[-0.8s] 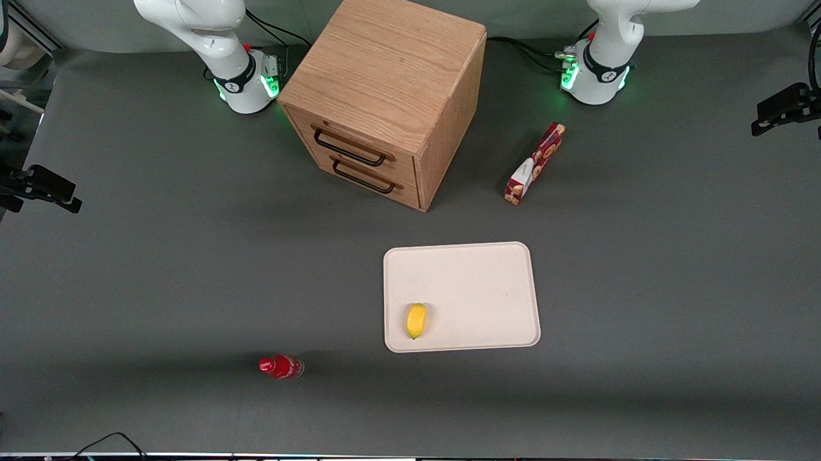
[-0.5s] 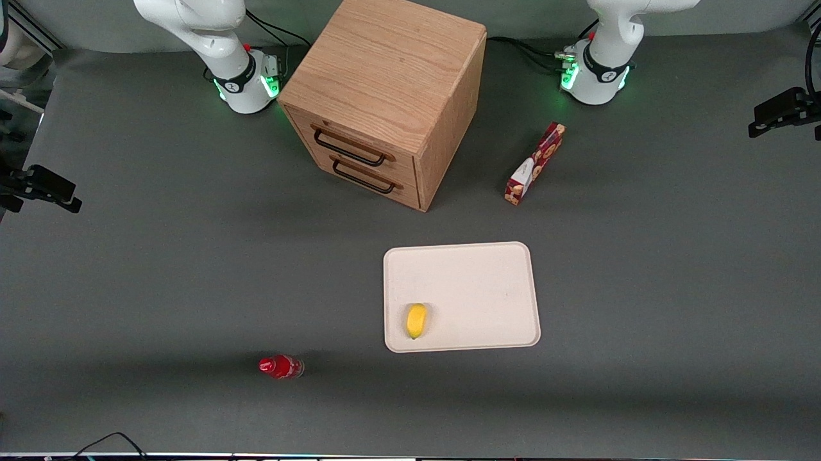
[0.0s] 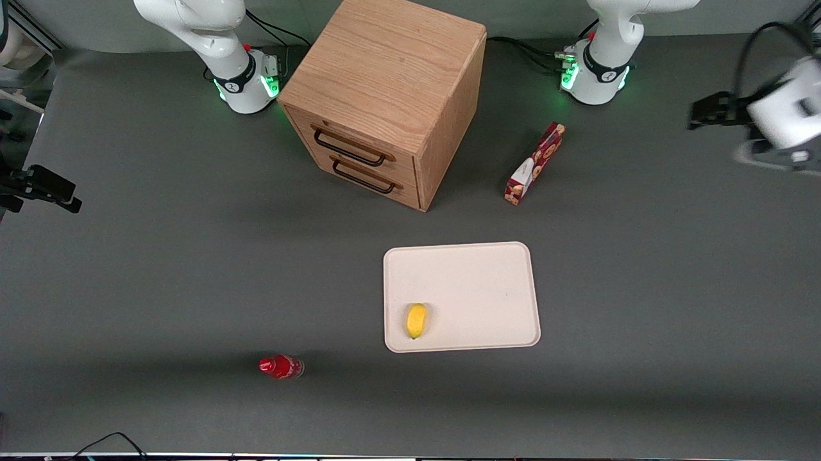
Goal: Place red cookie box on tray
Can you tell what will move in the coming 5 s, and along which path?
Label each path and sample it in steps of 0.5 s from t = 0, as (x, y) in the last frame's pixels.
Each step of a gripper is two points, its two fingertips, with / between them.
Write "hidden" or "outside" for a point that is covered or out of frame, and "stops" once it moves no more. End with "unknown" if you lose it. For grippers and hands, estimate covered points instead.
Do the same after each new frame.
red cookie box: (534, 164) (534, 164) (534, 164) (534, 164) (537, 166) (546, 172) (555, 186) (550, 229) (516, 273) (516, 280) (516, 287)
right gripper: (689, 124)/(694, 109) (624, 140)/(623, 127) (558, 155)/(551, 145) (543, 162)/(534, 154) (541, 167)/(533, 160) (545, 170)/(539, 162) (550, 184)/(546, 175) (543, 231)/(540, 223) (518, 277)/(517, 269) (544, 262)/(543, 254) (570, 247)/(568, 238)

